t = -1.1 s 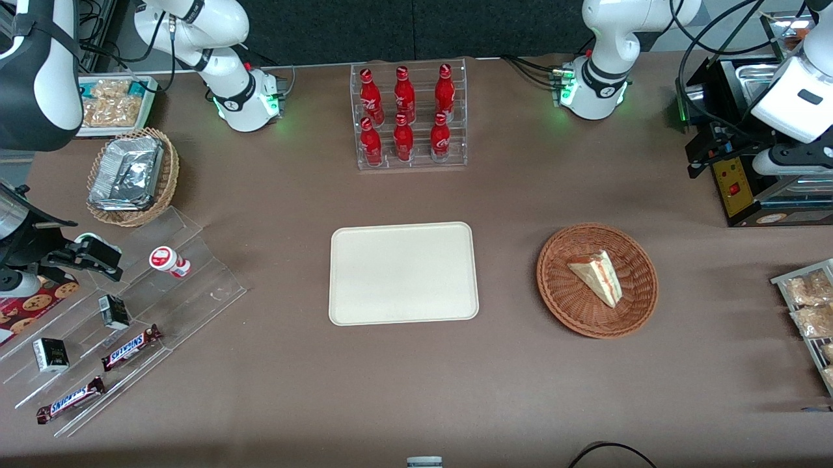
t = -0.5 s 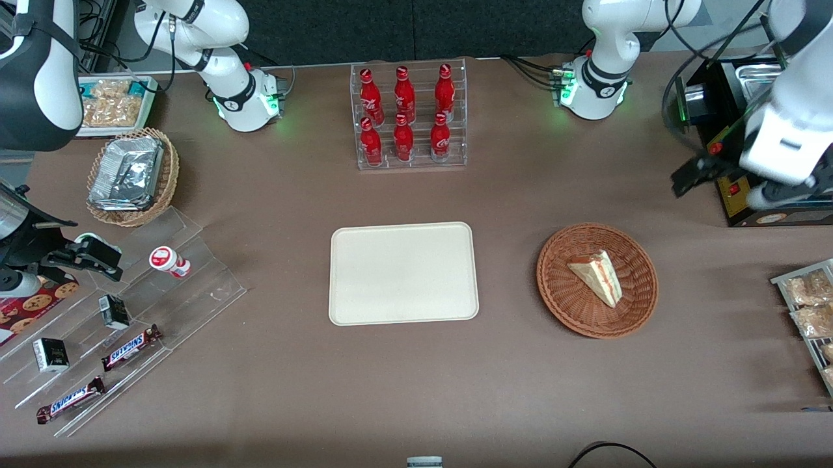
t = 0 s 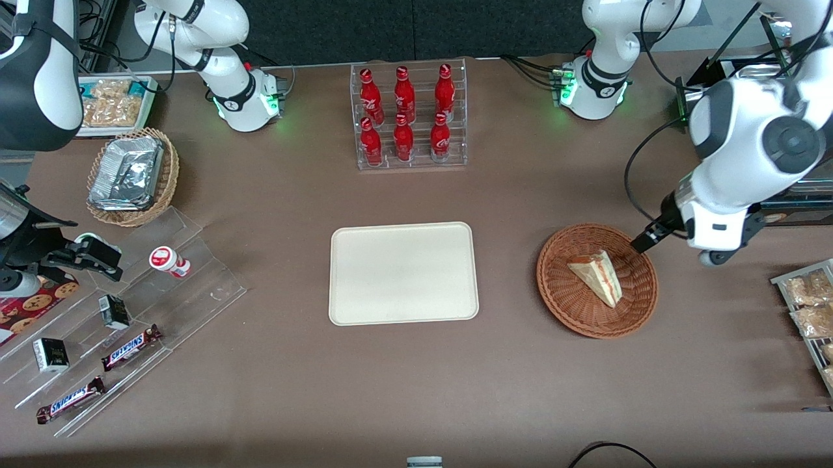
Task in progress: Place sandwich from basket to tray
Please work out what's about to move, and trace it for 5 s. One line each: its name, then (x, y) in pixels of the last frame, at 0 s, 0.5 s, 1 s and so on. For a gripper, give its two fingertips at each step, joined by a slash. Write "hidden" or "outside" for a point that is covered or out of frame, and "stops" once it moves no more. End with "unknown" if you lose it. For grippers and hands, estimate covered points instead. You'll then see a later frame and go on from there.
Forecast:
triangular sandwich: (597, 277) (597, 277) (597, 277) (597, 277) (595, 278) (580, 282) (487, 283) (428, 277) (397, 270) stops
gripper: (636, 246)/(665, 220) (606, 271)/(630, 246) (590, 280)/(613, 256) (585, 283)/(604, 261) (589, 276)/(595, 270) (576, 271)/(583, 268) (482, 268)/(489, 267) (419, 264)/(426, 264) (396, 263)/(403, 262) (388, 268)/(413, 264) (412, 284)/(448, 275)

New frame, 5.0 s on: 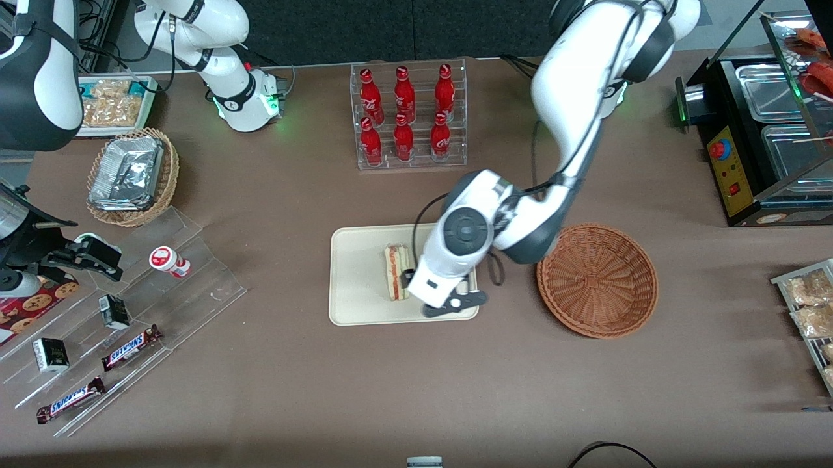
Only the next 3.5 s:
gripper: (412, 284)/(449, 275) (490, 276)/(530, 269) (578, 248)/(617, 246) (624, 212)/(667, 213) (655, 189)/(704, 191) (682, 178)/(735, 177) (693, 175)/(748, 172) (693, 176)/(749, 174)

